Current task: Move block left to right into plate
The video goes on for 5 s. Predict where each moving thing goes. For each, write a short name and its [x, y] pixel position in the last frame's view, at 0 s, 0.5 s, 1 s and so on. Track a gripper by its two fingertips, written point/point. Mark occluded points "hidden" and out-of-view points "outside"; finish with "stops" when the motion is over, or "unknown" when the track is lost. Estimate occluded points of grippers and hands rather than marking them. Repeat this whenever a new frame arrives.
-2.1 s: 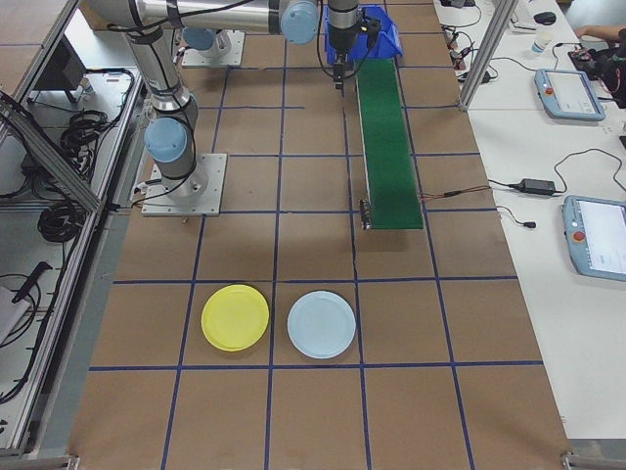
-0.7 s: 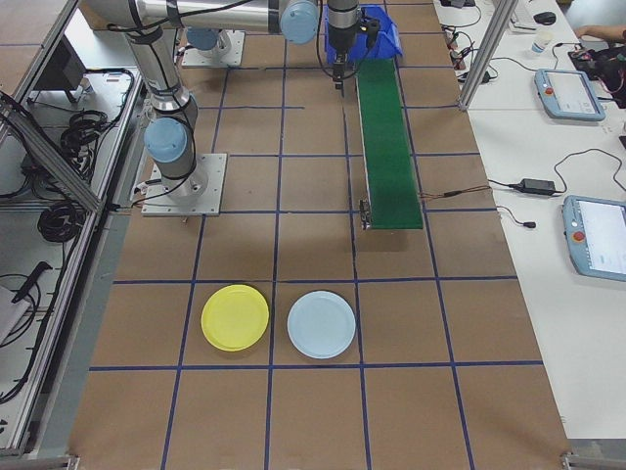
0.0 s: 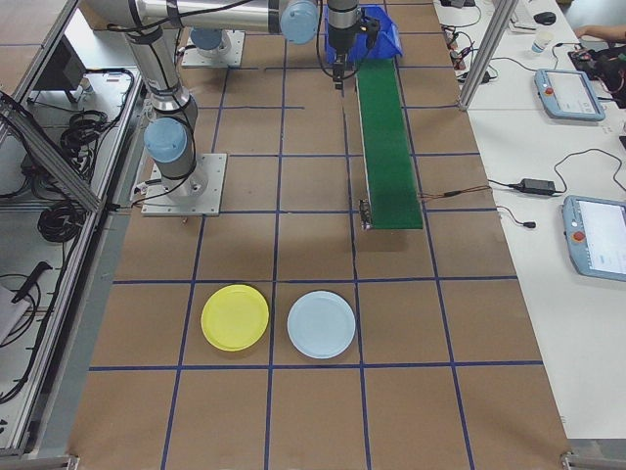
purple block: hidden hidden hidden hidden hidden hidden hidden hidden [380, 28] [380, 48] [380, 64]
robot's left gripper: [352, 3]/[348, 15] [351, 17]/[345, 28] [350, 24]/[343, 35] [349, 31]/[342, 42] [349, 40]/[346, 45] [352, 39]/[350, 42] [360, 6]/[358, 10] outside/[365, 0] [375, 32]/[375, 35] [376, 45]/[376, 58] [376, 47]/[377, 60]

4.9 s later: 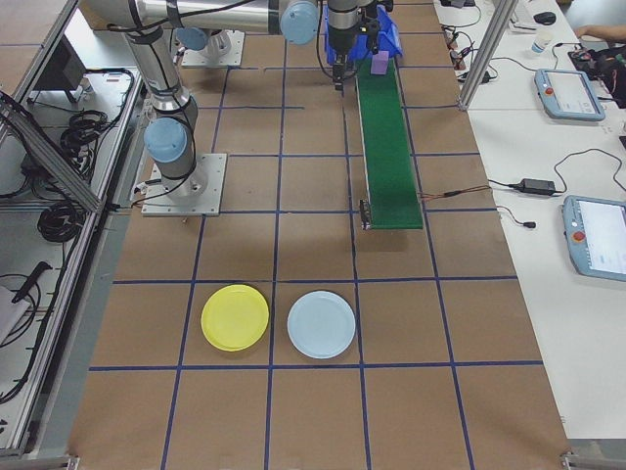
purple block: [379, 63] [380, 68] [381, 72] [382, 78] [383, 83] [383, 89] hidden hidden hidden [388, 112] [389, 119]
robot's left gripper: [376, 49]/[377, 62] [376, 29]/[375, 43] [370, 5]/[367, 20] [370, 14]/[363, 29] [370, 27]/[361, 40] [372, 30]/[361, 42] [372, 32]/[362, 43] [371, 38]/[363, 46] [369, 39]/[365, 44] [371, 31]/[367, 36] [373, 9]/[362, 22]
robot's right gripper: [341, 73]/[335, 93] [341, 74]/[336, 93] [341, 74]/[336, 94] [340, 79]/[334, 98] [335, 86]/[329, 104] [336, 94]/[329, 112] [360, 112]/[353, 133] [381, 149]/[378, 173] [395, 172]/[392, 198] stops

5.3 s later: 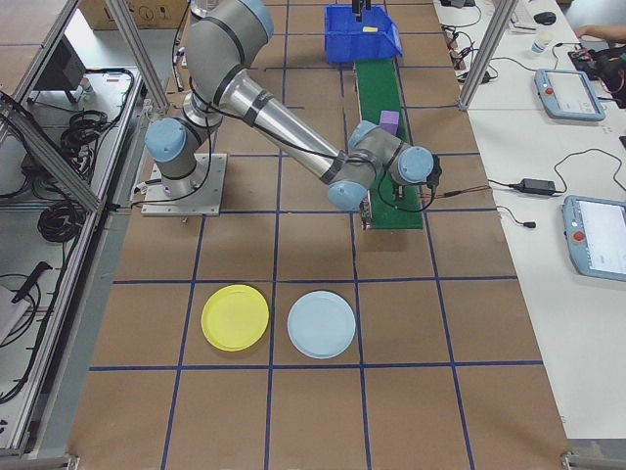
purple block: [389, 122] [391, 129] hidden hidden hidden [391, 160] [392, 166] [393, 170] [392, 173] [390, 175] [372, 215]
yellow block: [370, 35] [370, 35] [370, 35] [370, 35] [370, 35] [370, 35] [373, 28] [380, 10] [377, 25] [372, 48] [370, 68]
robot's left gripper: [372, 16]/[362, 28] [373, 25]/[365, 36] [374, 30]/[366, 41] [373, 31]/[365, 41] [371, 34]/[365, 45] [369, 43]/[367, 47] [372, 35]/[370, 39] [379, 7]/[377, 11] [374, 26]/[371, 30] [370, 49]/[364, 58] [371, 50]/[365, 60]
robot's right gripper: [394, 168]/[393, 197] [393, 172]/[391, 200] [390, 167]/[388, 196] [390, 162]/[388, 191] [389, 154]/[385, 182] [392, 151]/[388, 179] [397, 153]/[393, 180] [399, 158]/[395, 184] [392, 171]/[390, 186] [389, 177]/[387, 192] [377, 202]/[375, 217]

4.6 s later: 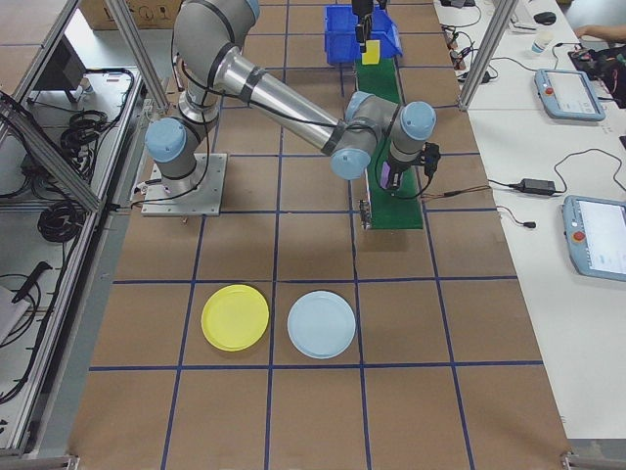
purple block: [390, 175] [369, 222] [333, 276] [321, 309] [320, 318] stops
yellow block: [371, 52] [370, 71] [371, 78] [371, 83] [373, 89] [374, 96] [375, 102] [375, 107] hidden hidden hidden
robot's left gripper: [370, 51]/[363, 60] [371, 47]/[365, 58] [357, 12]/[352, 23] outside outside stops
robot's right gripper: [389, 178]/[386, 192] [373, 211]/[372, 226] [329, 268]/[330, 287] [310, 305]/[312, 327] [309, 311]/[311, 346] [310, 310]/[312, 346] [325, 272]/[328, 307] [362, 214]/[360, 244] [390, 170]/[388, 198] [391, 165]/[390, 192] [385, 167]/[383, 193]

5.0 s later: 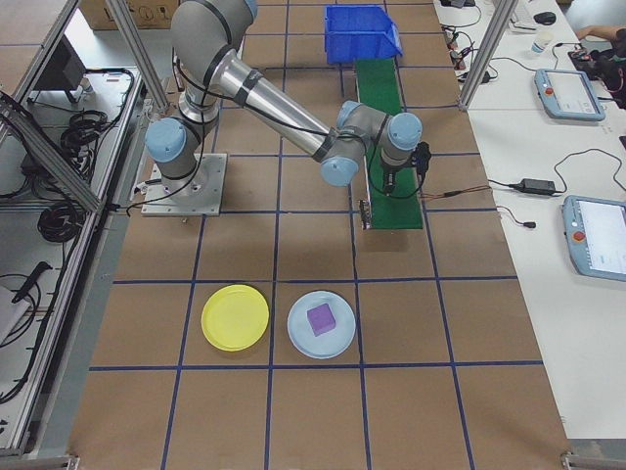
yellow block: hidden [379, 140] [380, 144] [381, 152] [381, 159] [381, 166] [383, 173] [384, 179] [383, 183] [381, 188] [367, 198]
robot's right gripper: [385, 167]/[383, 193] [384, 166]/[382, 193] [384, 165]/[380, 191] [384, 163]/[380, 190] [384, 163]/[380, 190] [384, 163]/[380, 190] [384, 163]/[380, 190] [387, 166]/[383, 192] [387, 177]/[383, 198] [377, 188]/[374, 200] [369, 188]/[367, 201]

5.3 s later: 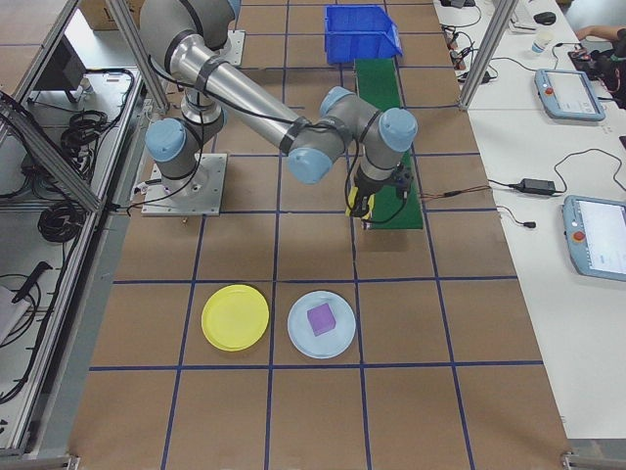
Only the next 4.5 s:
yellow block: [360, 204] [312, 244] [264, 284] [241, 303] stops
robot's right gripper: [341, 211]/[339, 225] [273, 265]/[270, 282] [233, 303]/[230, 324] [227, 302]/[221, 337] [226, 302]/[220, 338] [257, 279]/[253, 316] [303, 212]/[298, 245] [306, 126]/[298, 152] [304, 71]/[297, 94] [309, 40]/[304, 61]

